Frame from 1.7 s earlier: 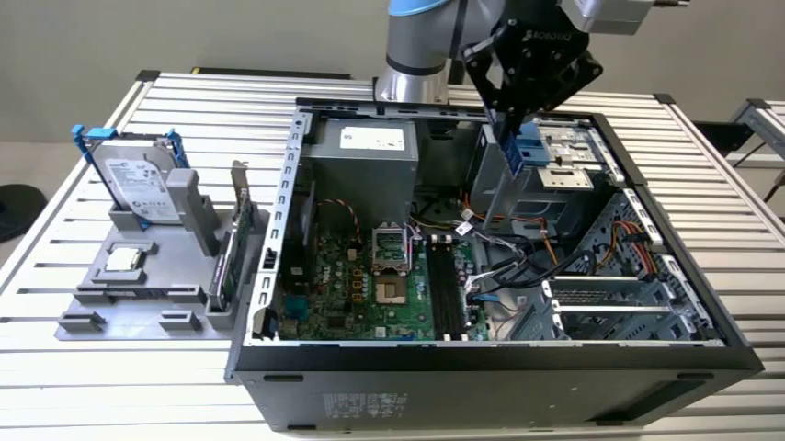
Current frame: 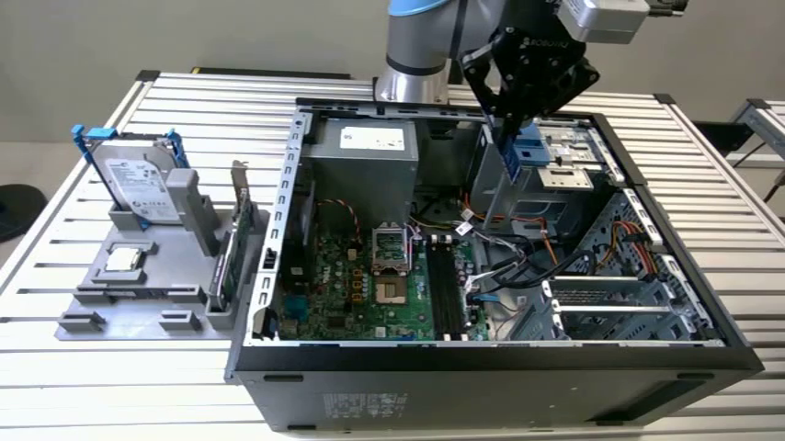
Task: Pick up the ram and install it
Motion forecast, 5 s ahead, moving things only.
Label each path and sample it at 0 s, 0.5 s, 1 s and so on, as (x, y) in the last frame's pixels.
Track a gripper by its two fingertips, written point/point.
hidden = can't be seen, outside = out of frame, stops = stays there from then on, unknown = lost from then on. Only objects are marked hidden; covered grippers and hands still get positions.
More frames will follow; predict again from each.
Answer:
RAM stick: (502, 143) (500, 147) (499, 149) (498, 151) (497, 153) stops
gripper: (501, 143)/(501, 143) (500, 145)/(500, 145) (497, 147)/(497, 147) (496, 149)/(496, 149) (496, 150)/(496, 150) (495, 152)/(495, 152) (495, 153)/(495, 153) stops

